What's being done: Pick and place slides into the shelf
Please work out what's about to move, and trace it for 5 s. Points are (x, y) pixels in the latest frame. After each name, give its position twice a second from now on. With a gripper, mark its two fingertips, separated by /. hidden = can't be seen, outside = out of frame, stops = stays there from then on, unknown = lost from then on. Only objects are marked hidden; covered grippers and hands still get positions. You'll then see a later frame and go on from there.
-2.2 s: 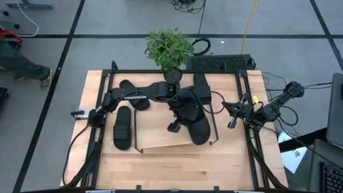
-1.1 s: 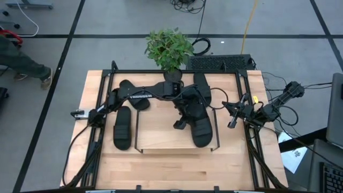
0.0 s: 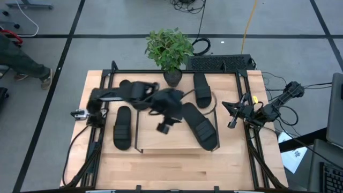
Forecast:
robot's left gripper: (183, 114)/(180, 121) (160, 97)/(160, 97) (123, 56)/(123, 56) (139, 76)/(139, 76) (141, 90)/(141, 90) (133, 94)/(133, 95) stops
robot's right gripper: (223, 102)/(223, 102) (223, 102)/(223, 102) (223, 102)/(223, 102) (223, 102)/(223, 102) (223, 103)/(223, 103) (229, 95)/(229, 95) (238, 85)/(238, 85) (227, 91)/(227, 91) (210, 79)/(210, 79) (212, 88)/(212, 83) (209, 103)/(205, 96)

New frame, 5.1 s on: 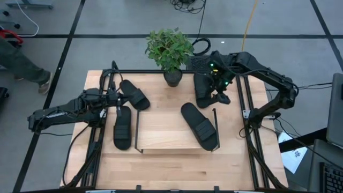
robot's right gripper: (208, 104)/(205, 97) (204, 109)/(201, 102) (204, 114)/(200, 107) (203, 123)/(199, 117) (205, 129)/(200, 123) (204, 132)/(200, 125) (204, 132)/(200, 126) (203, 130)/(202, 130) (198, 124)/(198, 124) (197, 128)/(197, 128) (197, 129)/(197, 129)

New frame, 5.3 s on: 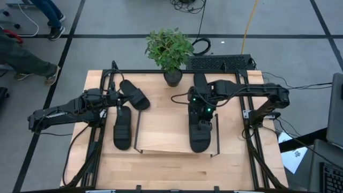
black slide sandal: (199, 128) (202, 125) (203, 128) (202, 129) (202, 129) (202, 130) (202, 131) (200, 130) (198, 130) (197, 135) (197, 139)
robot's right gripper: (200, 128)/(200, 128) (200, 124)/(200, 124) (201, 131)/(201, 131) (200, 131)/(200, 129) (199, 128)/(198, 123) (201, 134)/(200, 129) (205, 134)/(204, 129) (202, 133)/(201, 131) (195, 132)/(195, 132) (197, 137)/(197, 137) (198, 140)/(198, 140)

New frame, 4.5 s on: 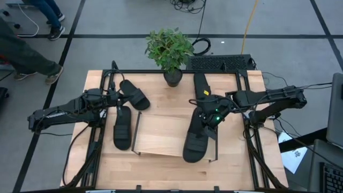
robot's right gripper: (197, 137)/(197, 137) (198, 140)/(198, 140) (198, 142)/(198, 141) (198, 140)/(198, 136) (205, 134)/(205, 128) (211, 134)/(211, 128) (220, 129)/(222, 124) (221, 132)/(222, 127) (221, 135)/(221, 129) (217, 133)/(217, 126) (214, 128)/(215, 121)

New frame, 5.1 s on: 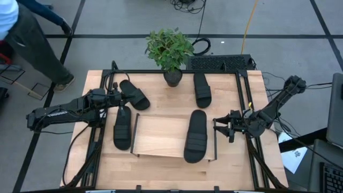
robot's left gripper: (135, 97)/(136, 97) (135, 97)/(136, 97) (135, 96)/(135, 96) (135, 91)/(135, 91) (128, 84)/(128, 84) (127, 87)/(128, 88) (131, 86)/(131, 86) (131, 87)/(131, 87) (131, 88)/(131, 88) (125, 72)/(125, 72) (117, 57)/(119, 59)
robot's right gripper: (214, 126)/(215, 120) (213, 123)/(214, 117) (218, 118)/(218, 111) (225, 106)/(225, 105) (239, 95)/(239, 95) (240, 104)/(240, 104) (233, 106)/(233, 106) (225, 125)/(225, 125) (223, 105)/(223, 105) stops

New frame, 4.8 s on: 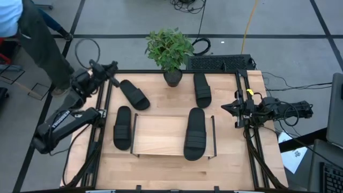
black slide sandal: (135, 95) (135, 95) (135, 95) (135, 95) (135, 95) (135, 95) (135, 95) (138, 94) (137, 85) (135, 72) (135, 87)
robot's left gripper: (117, 62)/(118, 62) (121, 64)/(124, 67) (128, 78)/(131, 81) (127, 82)/(131, 88) (128, 89)/(132, 94) (130, 92)/(134, 97) (132, 96)/(137, 102) (137, 97)/(137, 98) (139, 82)/(139, 82) (134, 73)/(134, 73) (131, 94)/(131, 94)

